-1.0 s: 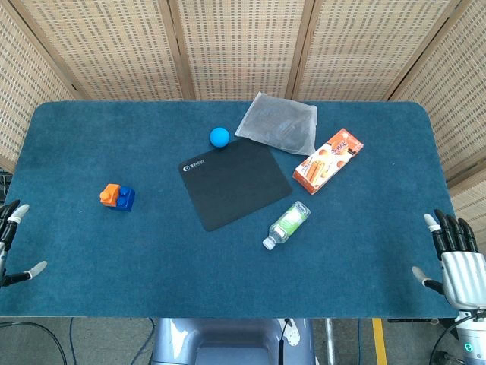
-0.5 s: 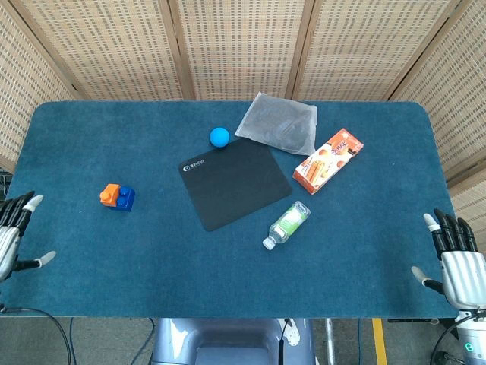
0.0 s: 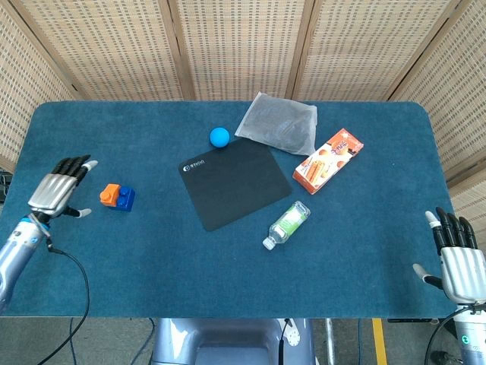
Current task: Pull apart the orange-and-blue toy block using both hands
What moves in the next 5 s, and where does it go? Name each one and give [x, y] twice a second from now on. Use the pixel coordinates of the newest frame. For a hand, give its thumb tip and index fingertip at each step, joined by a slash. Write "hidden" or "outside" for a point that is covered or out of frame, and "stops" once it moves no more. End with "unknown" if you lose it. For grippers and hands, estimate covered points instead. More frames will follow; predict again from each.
orange toy block: [110, 195] [110, 195] [109, 193] [107, 183] [127, 175] [162, 177] [202, 182] [216, 184] [226, 186] stops
blue toy block: [123, 198] [123, 198] [121, 197] [119, 188] [147, 178] [183, 179] [222, 186] [237, 188] [249, 188] stops
left robot hand: [90, 211]/[96, 162] [103, 210]/[113, 173] [109, 206]/[114, 178] [106, 195]/[106, 174] [129, 188]/[126, 166] [165, 189]/[162, 167] [203, 193]/[202, 172] [218, 194]/[217, 174] [228, 195]/[227, 175] [232, 191]/[230, 173] [232, 192]/[230, 175]
right robot hand: [415, 265]/[427, 212] [414, 264]/[426, 212] [415, 264]/[427, 211] [413, 264]/[426, 211] [409, 263]/[420, 210] [391, 254]/[400, 201] [342, 229]/[344, 173] [308, 219]/[295, 168] [289, 216]/[271, 162] [267, 213]/[254, 160] [253, 208]/[244, 163]

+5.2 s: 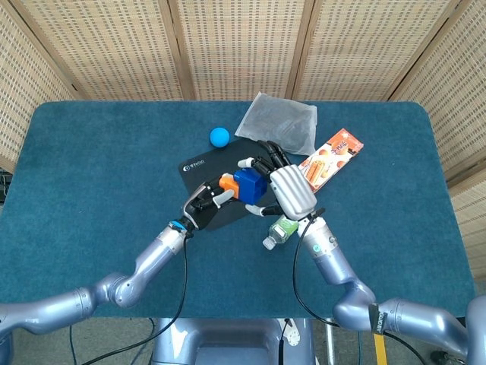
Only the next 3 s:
orange toy block: [230, 186] [225, 181] [189, 171] [154, 179] [152, 205] [151, 231] [150, 246]
blue toy block: [250, 186] [258, 184] [287, 184] [314, 197] [316, 221] [319, 245] [320, 260]
left robot hand: [232, 192]/[230, 176] [224, 187]/[221, 173] [185, 179]/[181, 164] [139, 189]/[134, 167] [107, 214]/[94, 179] [74, 240]/[55, 191] [55, 255]/[31, 198]
right robot hand: [247, 206]/[239, 164] [251, 203]/[248, 168] [281, 202]/[278, 166] [320, 209]/[320, 172] [352, 222]/[356, 179] [383, 235]/[392, 186] [402, 243]/[414, 191]

